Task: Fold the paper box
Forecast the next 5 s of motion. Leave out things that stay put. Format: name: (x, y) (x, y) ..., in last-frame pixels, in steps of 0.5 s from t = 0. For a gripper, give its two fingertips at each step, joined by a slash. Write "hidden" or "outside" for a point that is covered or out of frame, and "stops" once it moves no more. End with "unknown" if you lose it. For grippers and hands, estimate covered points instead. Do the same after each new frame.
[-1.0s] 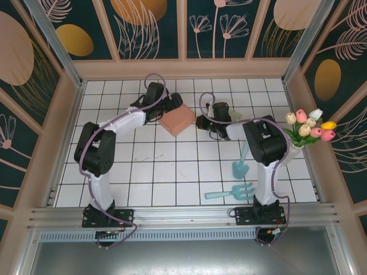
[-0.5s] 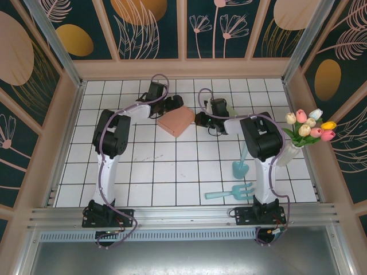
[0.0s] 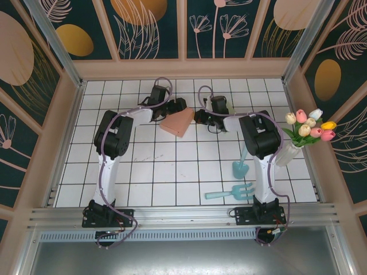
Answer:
pink paper box: (177, 121) (177, 123) (175, 128) (176, 128) (177, 128) (178, 130) (178, 132) (177, 127) (174, 119) stops
robot's left gripper: (174, 110)/(185, 106) (173, 112)/(184, 107) (167, 119)/(179, 114) (160, 129)/(173, 123) (164, 130)/(176, 123) (156, 123)/(168, 115) (155, 138)/(168, 131) (162, 134)/(174, 126) (159, 112)/(171, 104) (151, 113)/(163, 104) (143, 106)/(156, 98)
robot's right gripper: (194, 117)/(194, 117) (192, 117)/(192, 117) (197, 124)/(197, 124) (189, 140)/(189, 140) (182, 142)/(183, 142) (176, 143)/(179, 144) (187, 123)/(198, 122) (184, 126)/(194, 125) (181, 121)/(190, 120) (179, 114)/(189, 113) (217, 98)/(228, 100)

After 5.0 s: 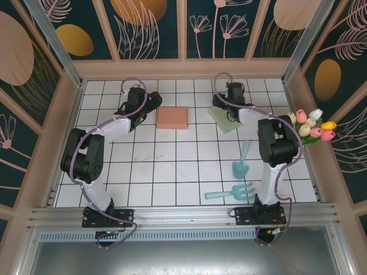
robot's left gripper: (143, 106)/(156, 97) (143, 109)/(156, 101) (143, 109)/(156, 101) (143, 110)/(156, 101) (142, 110)/(156, 102) (143, 112)/(156, 104) (142, 112)/(156, 104) (125, 108)/(143, 100) (101, 118)/(121, 111) (86, 123)/(106, 114) (97, 126)/(117, 122)
robot's right gripper: (216, 98)/(227, 100) (223, 97)/(233, 99) (212, 99)/(222, 99) (214, 100)/(225, 100) (217, 97)/(227, 98) (208, 103)/(218, 103) (201, 110)/(211, 109) (221, 104)/(234, 104) (248, 119)/(268, 123) (250, 128)/(269, 132) (247, 123)/(266, 126)

